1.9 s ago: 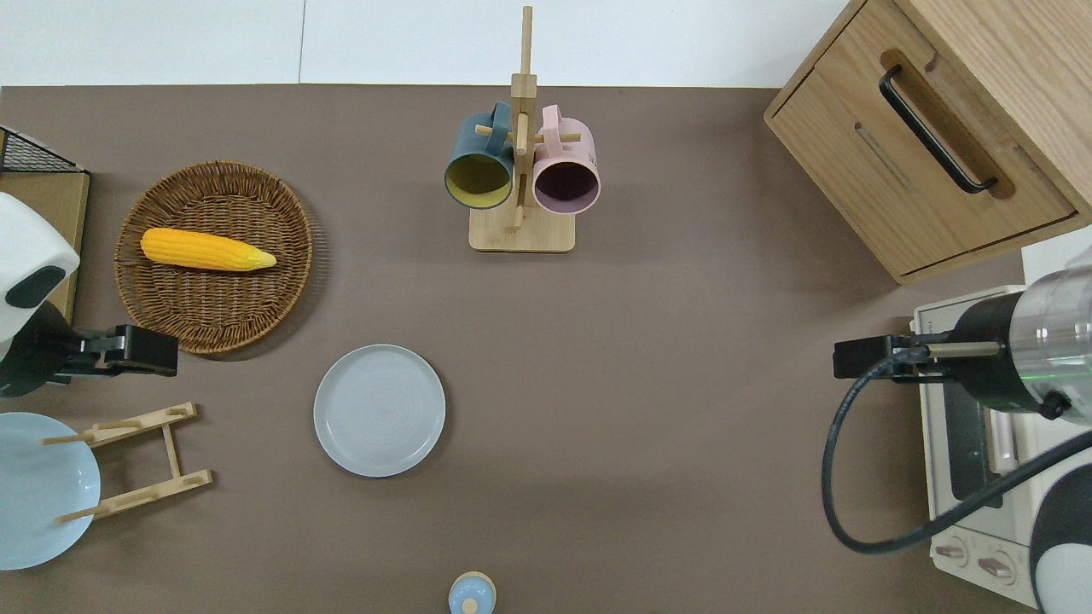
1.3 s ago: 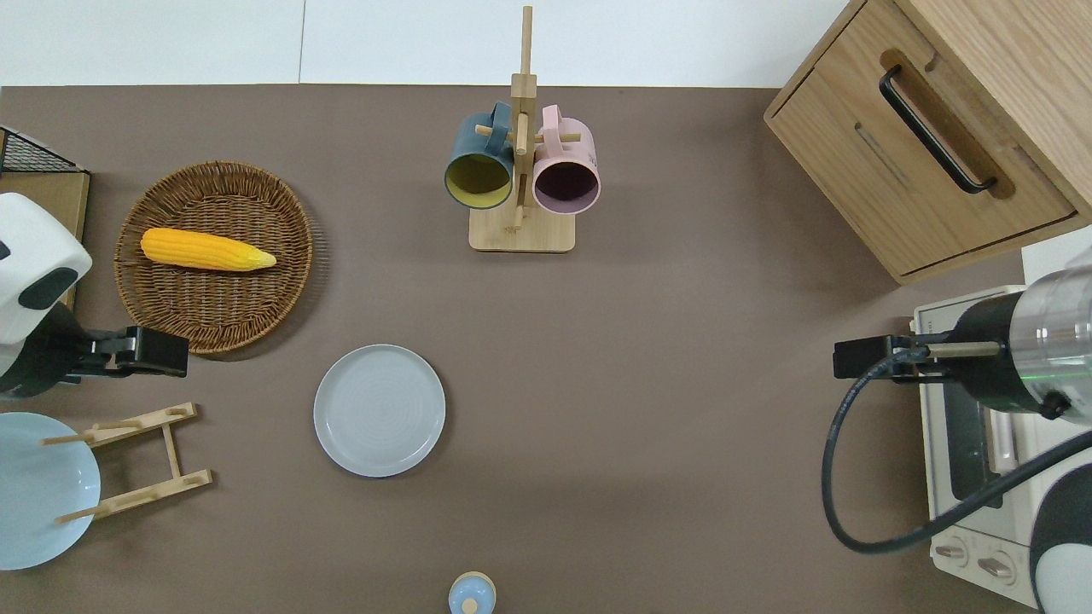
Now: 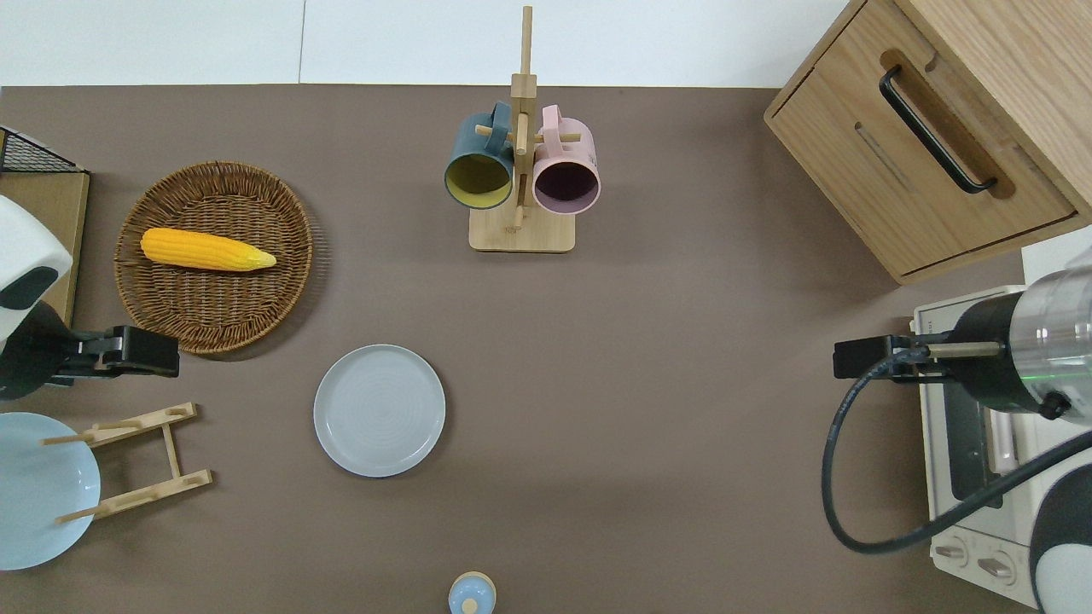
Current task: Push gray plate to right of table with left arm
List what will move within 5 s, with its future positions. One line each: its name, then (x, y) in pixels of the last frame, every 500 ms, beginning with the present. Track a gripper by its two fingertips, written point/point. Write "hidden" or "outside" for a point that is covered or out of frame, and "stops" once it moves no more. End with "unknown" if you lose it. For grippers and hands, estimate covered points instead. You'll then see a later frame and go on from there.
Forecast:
gray plate: (379, 409) (379, 409) (379, 409) (379, 409) (379, 409) (379, 409) (379, 409) (379, 409) (385, 416) (389, 416) (428, 418)
left gripper: (179, 341)/(177, 375) (207, 351)/(205, 383) (234, 361)/(232, 391) (262, 371)/(261, 399) (294, 386)/(293, 410) (325, 401)/(325, 420) (340, 409)/(340, 426) (342, 412)/(342, 427) (343, 409)/(343, 425) (347, 409)/(347, 425) (389, 411)/(389, 426)

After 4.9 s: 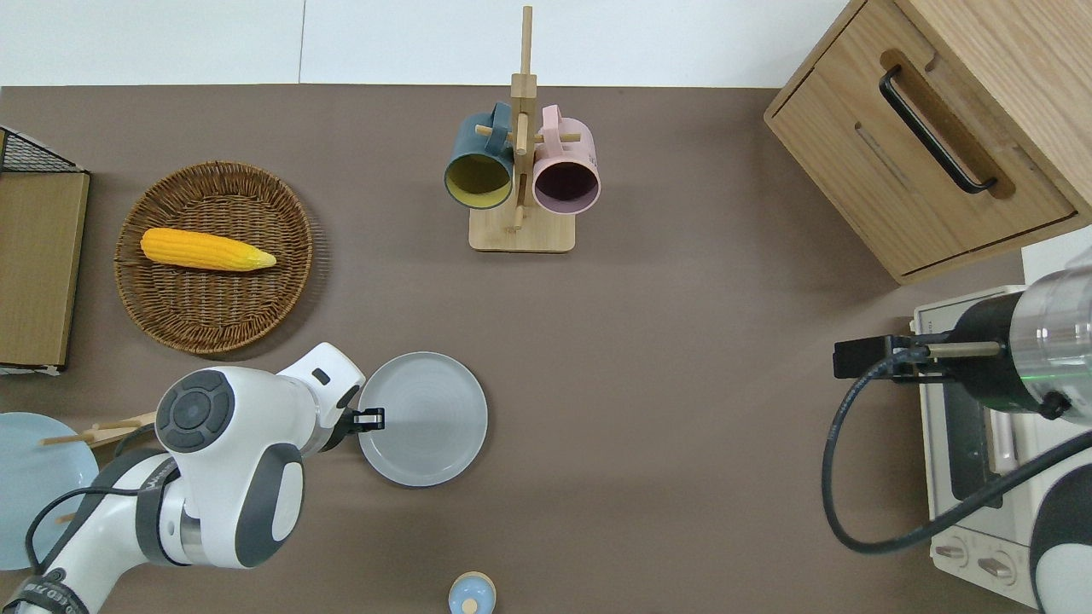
gray plate: (423, 418) (461, 418) (497, 413) (551, 406) (596, 406) (636, 419) (659, 413) stops
left gripper: (384, 411)/(384, 426) (426, 411)/(426, 426) (463, 410)/(463, 425) (520, 403)/(521, 420) (567, 404)/(569, 421) (608, 417)/(610, 434) (633, 413)/(635, 428) (638, 411)/(639, 426) (627, 402)/(629, 418) (572, 388)/(574, 406) (431, 366)/(431, 387)

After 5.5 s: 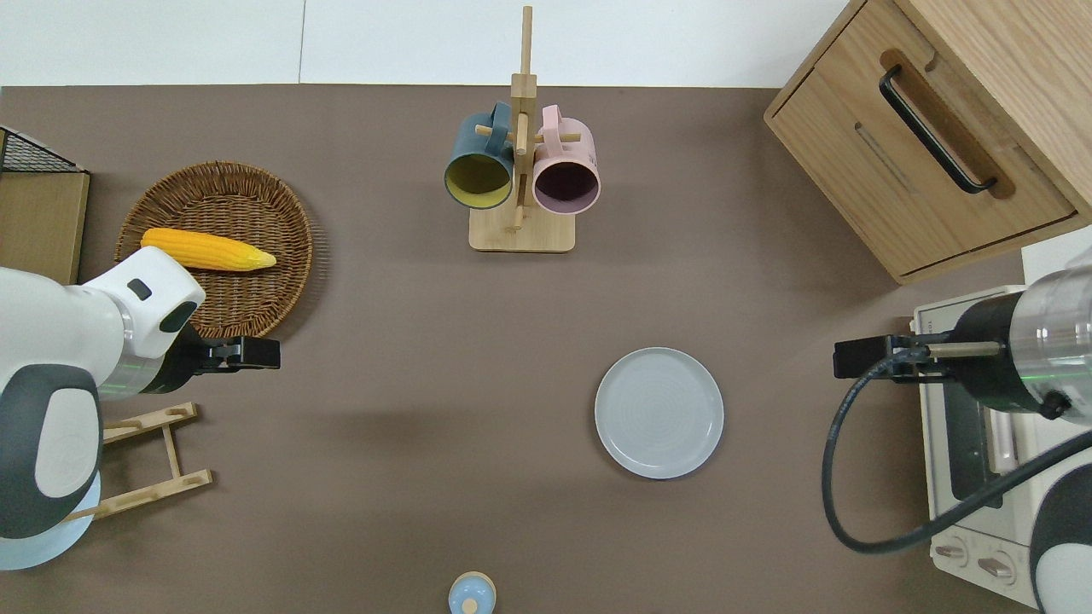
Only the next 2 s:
left gripper: (280, 343)/(280, 367) (237, 354)/(238, 381) (199, 364)/(202, 395) (191, 369)/(196, 402) (184, 367)/(189, 401)

